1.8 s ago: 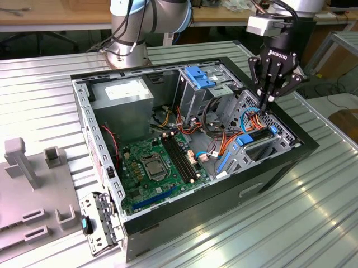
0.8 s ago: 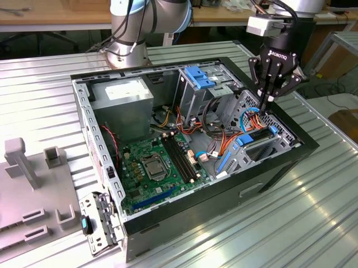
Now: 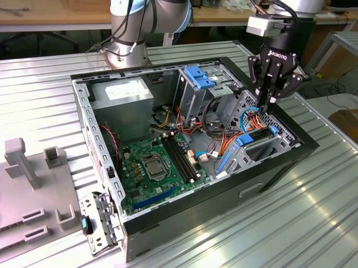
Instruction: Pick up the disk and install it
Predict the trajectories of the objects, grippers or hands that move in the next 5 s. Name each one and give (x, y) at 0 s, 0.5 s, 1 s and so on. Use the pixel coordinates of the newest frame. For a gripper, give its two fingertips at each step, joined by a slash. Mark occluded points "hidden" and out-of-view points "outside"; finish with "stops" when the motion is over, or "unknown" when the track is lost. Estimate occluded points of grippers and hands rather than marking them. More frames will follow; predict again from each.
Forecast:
gripper: (264, 106)/(268, 108) (262, 106)/(269, 110) (261, 107)/(268, 111) (262, 109)/(267, 111) (264, 110)/(266, 111) (265, 114)/(267, 115) (266, 118)/(269, 119) (262, 116)/(265, 118) (266, 121)/(268, 123) (265, 123)/(267, 125) (264, 124)/(266, 126)

